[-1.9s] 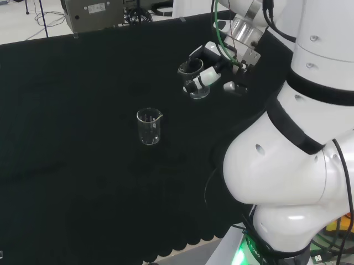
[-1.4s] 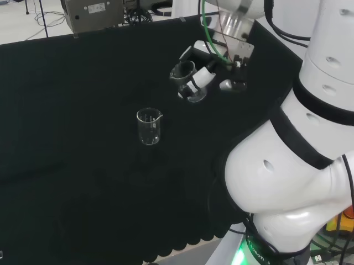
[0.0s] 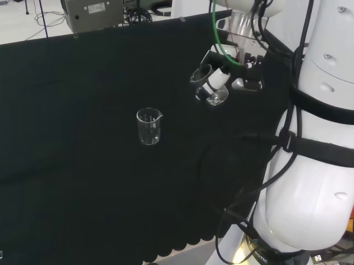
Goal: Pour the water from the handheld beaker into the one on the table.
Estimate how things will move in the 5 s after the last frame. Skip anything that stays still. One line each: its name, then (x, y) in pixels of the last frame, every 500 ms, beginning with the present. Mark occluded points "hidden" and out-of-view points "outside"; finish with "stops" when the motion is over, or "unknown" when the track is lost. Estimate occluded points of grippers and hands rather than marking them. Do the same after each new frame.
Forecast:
clear glass beaker: (210, 85) (187, 98) (179, 105) (177, 105) (174, 104) (172, 103) (173, 103) (173, 103) (170, 104) stops
robot's hand: (197, 90) (168, 107) (169, 113) (166, 113) (163, 112) stops

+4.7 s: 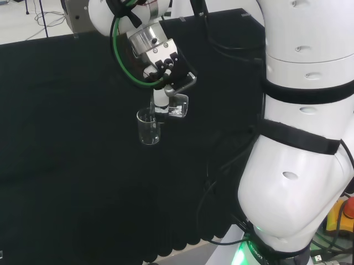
clear glass beaker: (169, 103) (169, 103) (169, 102) (168, 102) (166, 103) (165, 103) (164, 103) (163, 104) (162, 104) stops

